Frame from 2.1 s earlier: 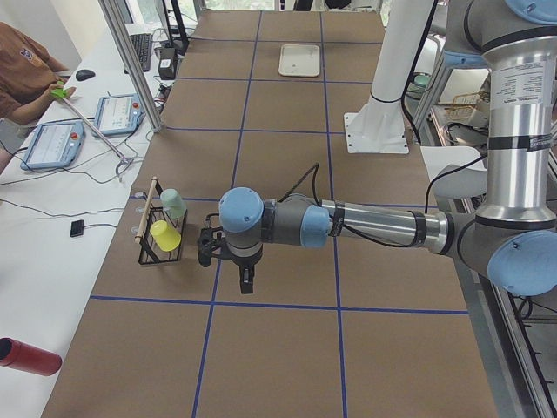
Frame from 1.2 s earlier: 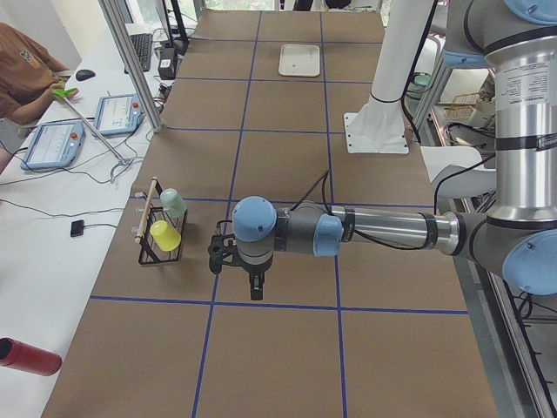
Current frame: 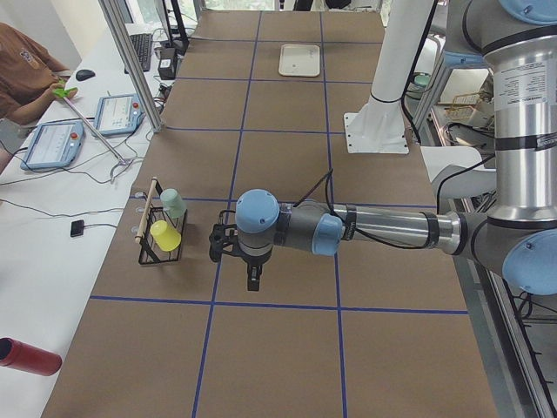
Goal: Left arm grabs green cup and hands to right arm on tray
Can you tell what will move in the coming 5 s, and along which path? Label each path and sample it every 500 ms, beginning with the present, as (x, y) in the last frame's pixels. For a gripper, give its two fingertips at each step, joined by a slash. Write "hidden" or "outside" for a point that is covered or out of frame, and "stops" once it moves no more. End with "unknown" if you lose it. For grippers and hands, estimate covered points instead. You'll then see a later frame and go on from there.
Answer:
robot's left gripper: (253, 284)/(256, 253) (241, 258)/(243, 229) (218, 218)/(223, 194) (196, 200)/(201, 180) (188, 200)/(195, 182) (180, 205)/(187, 187) (176, 209)/(183, 191) (172, 207)/(179, 189) (170, 207)/(176, 189) stops

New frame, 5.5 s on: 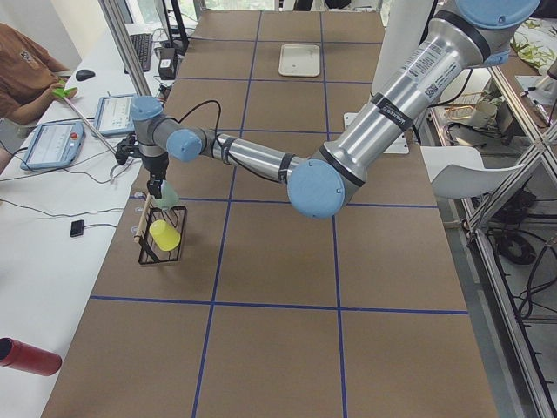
pale green cup: (165, 195) (175, 168) (184, 144) hidden hidden hidden hidden (253, 51) (257, 39) (262, 30) (268, 25)
robot's left gripper: (159, 199)/(164, 186) (164, 174)/(167, 160) (186, 139)/(186, 125) (232, 105)/(227, 91) (252, 84)/(243, 71) (254, 78)/(244, 65) (257, 69)/(246, 56) (255, 69)/(242, 57) (263, 55)/(248, 45) (275, 39)/(258, 31) (281, 32)/(263, 27)
robot's right gripper: (281, 8)/(280, 1) (280, 7)/(280, 0) (278, 9)/(276, 2) (272, 20)/(272, 15) (267, 26)/(270, 27) (269, 28)/(271, 34) (270, 31)/(273, 39) (267, 28)/(271, 38) (268, 27)/(274, 44) (273, 24)/(278, 42) (277, 22)/(280, 41)

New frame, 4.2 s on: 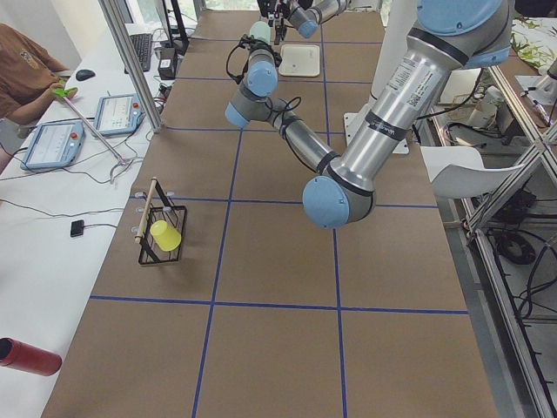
pale green cup: (259, 33) (265, 28) (271, 22) (275, 18) (277, 17) (276, 17) (276, 17) (275, 17) (269, 20) (263, 22) (260, 26)
robot's left gripper: (269, 46)/(253, 37) (278, 34)/(261, 28) (283, 33)/(265, 28) (284, 30)/(266, 25) (286, 30)/(269, 25) (288, 31)/(271, 26) (292, 33)/(267, 27) (291, 42)/(267, 34) (279, 61)/(257, 47) (262, 84)/(244, 64) (243, 114)/(228, 90)
robot's right gripper: (270, 26)/(276, 43) (276, 23)/(279, 41) (278, 21)/(280, 40) (279, 20)/(281, 39) (280, 23)/(281, 37) (281, 30)/(281, 31) (281, 29)/(281, 31) (278, 28)/(278, 29) (265, 26)/(266, 27) (258, 27)/(258, 27) (262, 28)/(262, 28)

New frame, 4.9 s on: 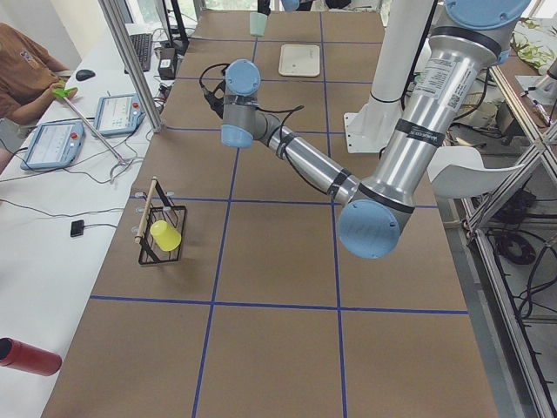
pale green cup: (258, 24) (275, 36) (287, 44) (293, 48) (294, 50) stops
robot's left gripper: (245, 109)/(229, 86) (236, 129)/(222, 105) (234, 132)/(220, 108) (234, 132)/(219, 108) (234, 132)/(219, 108) (234, 132)/(219, 108) (232, 134)/(219, 110) (228, 167)/(220, 140) (217, 217)/(217, 188) (224, 265)/(232, 236) (237, 289)/(245, 258)
robot's right gripper: (260, 27)/(261, 27) (276, 35)/(276, 35) (288, 43)/(288, 42) (295, 47)/(295, 46) (296, 46)/(296, 46) (296, 46)/(297, 44) (293, 35)/(294, 30) (288, 25)/(288, 20) (282, 16)/(281, 11) stops

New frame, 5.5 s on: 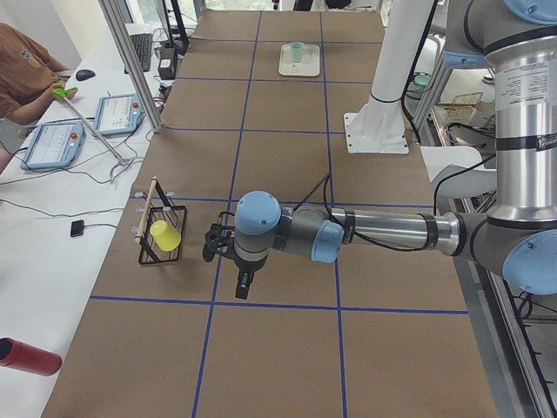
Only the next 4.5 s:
robot's left gripper: (242, 292)/(250, 261) (245, 299)/(253, 268) (250, 300)/(256, 268) stops

